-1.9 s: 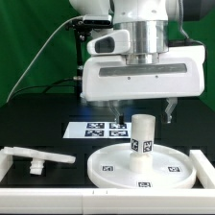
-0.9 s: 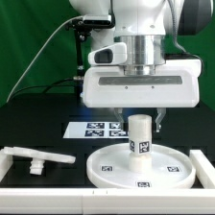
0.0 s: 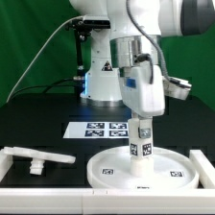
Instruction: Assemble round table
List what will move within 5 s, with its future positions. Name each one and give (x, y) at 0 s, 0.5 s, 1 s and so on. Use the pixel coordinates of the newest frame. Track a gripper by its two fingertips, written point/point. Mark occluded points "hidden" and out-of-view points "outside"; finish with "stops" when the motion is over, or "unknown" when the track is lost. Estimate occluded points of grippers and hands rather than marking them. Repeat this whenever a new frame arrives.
gripper: (140, 133)/(145, 137) (135, 130)/(150, 137) (133, 130)/(162, 134) (126, 133)/(163, 133) (133, 132)/(155, 134) (134, 131)/(151, 136) (140, 131)/(146, 137) (131, 129)/(156, 134) (127, 131)/(162, 133) (130, 132)/(153, 132) (132, 131)/(152, 134)

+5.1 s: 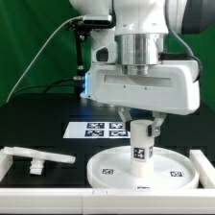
gripper: (132, 131)/(151, 135) (141, 131)/(145, 136) (140, 131)/(145, 137) (133, 131)/(157, 137) (130, 135)/(167, 137) (128, 136)/(157, 136) (131, 135)/(153, 137) (137, 134)/(147, 139) (141, 133)/(144, 139) (151, 135)/(138, 140) (150, 133)/(144, 141)

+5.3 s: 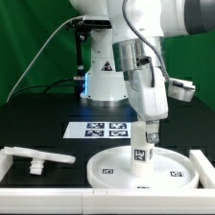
gripper: (147, 134)/(152, 141) (134, 135)/(163, 140) (129, 137)/(164, 139) (130, 138)/(160, 139) (133, 137)/(152, 141) (137, 136)/(144, 142) (141, 136)/(140, 142) (146, 136)/(137, 142) (148, 129)/(135, 138) (144, 117)/(133, 126) (103, 116)/(101, 123)

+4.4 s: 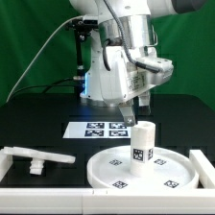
gripper: (144, 117)/(133, 125) (113, 117)/(108, 125) (98, 115)/(98, 123) (68, 122)/(78, 130) (61, 126)/(71, 134) (42, 131)/(54, 140) (39, 133)/(50, 142) (42, 136)/(56, 144) (22, 131)/(36, 137) (25, 140)/(41, 148) (30, 150)/(47, 160)

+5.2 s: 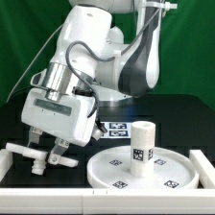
white cross-shaped table base: (41, 158) (40, 158) (40, 156) (50, 101) (61, 95) (107, 94) (116, 98) (128, 97) (141, 99) (143, 102) (146, 106)
gripper: (32, 152)/(49, 162) (34, 154)/(46, 160) (35, 150)/(47, 156) (42, 97)/(55, 94) (63, 100)/(75, 97) (105, 100)/(117, 97) (117, 97)/(135, 96) (118, 97)/(137, 96) (128, 98)/(152, 99) (127, 100)/(152, 103) (135, 104)/(160, 107)

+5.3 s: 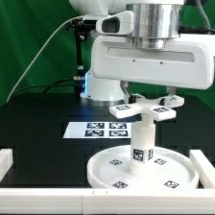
white cross-shaped table base: (147, 109) (144, 115) (142, 120) (144, 120) stops
gripper: (134, 107)/(159, 110) (131, 112)/(156, 116) (131, 117)/(155, 121) (132, 117)/(154, 122) (138, 117)/(148, 123) (139, 114)/(150, 122) (134, 98)/(164, 100) (132, 103)/(170, 103) (126, 107)/(165, 106) (125, 117)/(163, 116) (128, 122)/(163, 121)

